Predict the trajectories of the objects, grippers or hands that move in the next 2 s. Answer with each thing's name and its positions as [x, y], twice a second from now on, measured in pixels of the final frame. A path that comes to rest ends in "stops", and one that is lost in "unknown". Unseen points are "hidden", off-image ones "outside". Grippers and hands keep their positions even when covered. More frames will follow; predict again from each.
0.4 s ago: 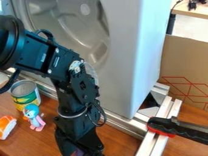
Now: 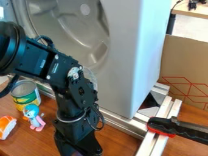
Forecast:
purple cloth: [81, 155] [81, 155] [80, 155] [66, 155] [50, 153]

